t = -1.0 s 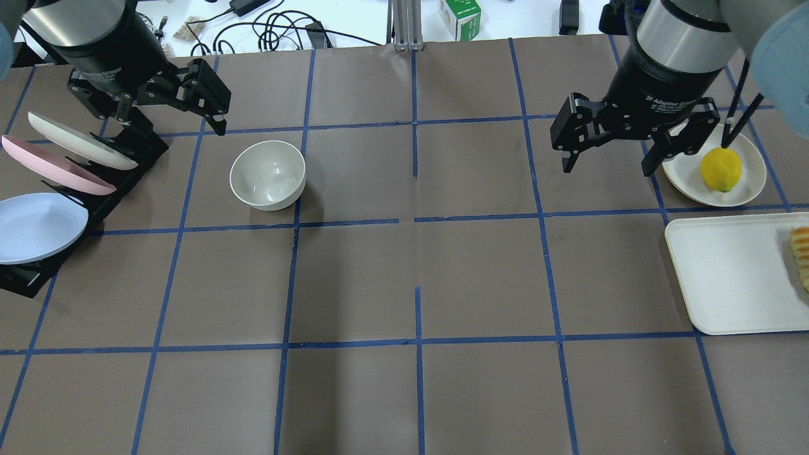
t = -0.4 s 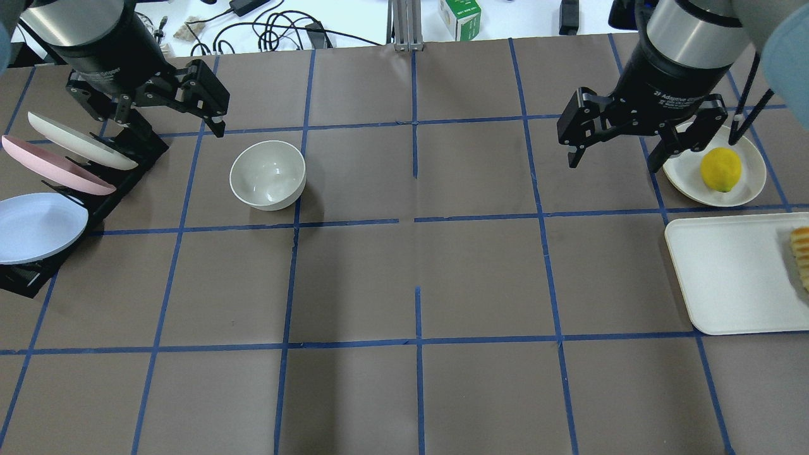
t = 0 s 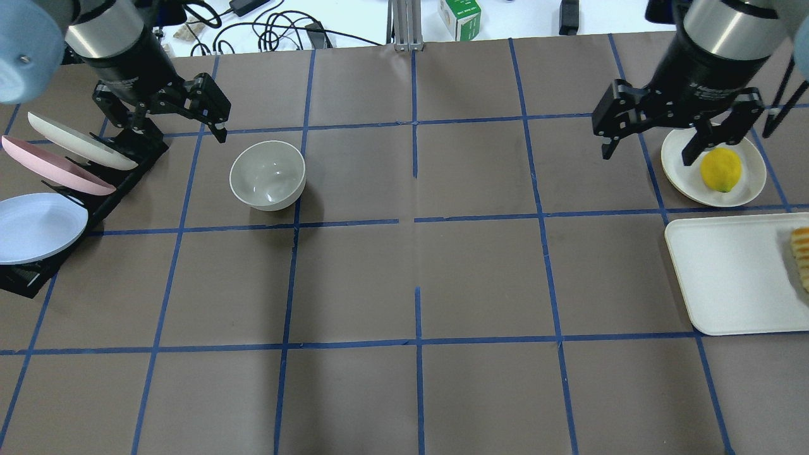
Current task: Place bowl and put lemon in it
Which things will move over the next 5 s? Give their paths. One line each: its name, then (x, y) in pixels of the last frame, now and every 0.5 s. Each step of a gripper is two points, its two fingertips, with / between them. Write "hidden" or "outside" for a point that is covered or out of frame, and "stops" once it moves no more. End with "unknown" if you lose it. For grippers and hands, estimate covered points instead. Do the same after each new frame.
white bowl: (268, 174) (268, 174) (268, 174) (269, 173) (271, 171) (284, 166) (365, 179) (408, 197) (410, 203) stops
yellow lemon: (720, 169) (720, 169) (720, 169) (721, 170) (722, 170) (726, 173) (720, 159) (664, 148) (565, 148) (487, 160) (433, 181)
robot's left gripper: (164, 142)/(223, 138) (199, 145)/(244, 146) (209, 162)/(250, 162) (229, 177)/(256, 176) (243, 178)/(243, 178) (258, 172)/(258, 172) (342, 189)/(342, 189) (376, 210)/(376, 210) (365, 203)/(383, 200) (275, 161)/(324, 155) (185, 147)/(243, 147)
robot's right gripper: (608, 154)/(681, 160) (700, 129)/(767, 132) (717, 133)/(772, 130) (704, 152)/(753, 148) (698, 165)/(745, 160) (706, 173)/(740, 170) (709, 159)/(742, 158) (647, 146)/(682, 147) (542, 148)/(577, 150) (467, 155)/(500, 156) (412, 183)/(443, 183)

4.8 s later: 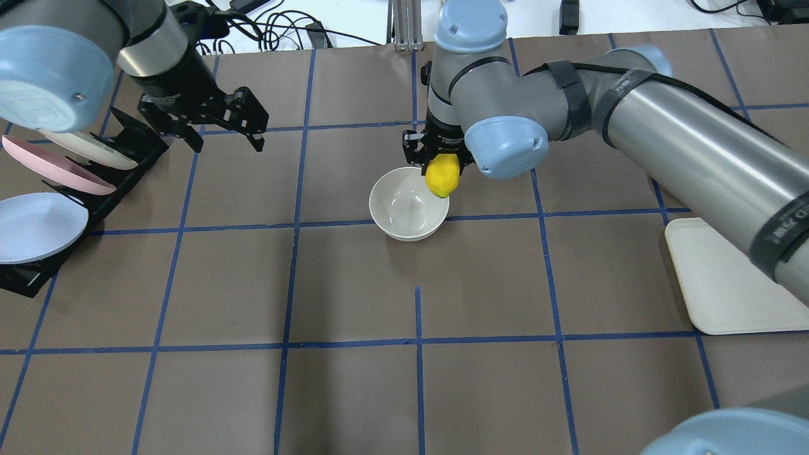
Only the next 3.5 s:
yellow lemon: (442, 174) (413, 197) (410, 208) stops
robot's left gripper: (204, 149)/(259, 147) (170, 150)/(232, 149) stops
robot's right gripper: (425, 174)/(456, 174) (397, 196)/(427, 196) (394, 210)/(423, 210) (390, 209)/(431, 208) (408, 180)/(457, 179) (495, 156)/(555, 156) (573, 161)/(641, 164) (586, 159)/(657, 163)

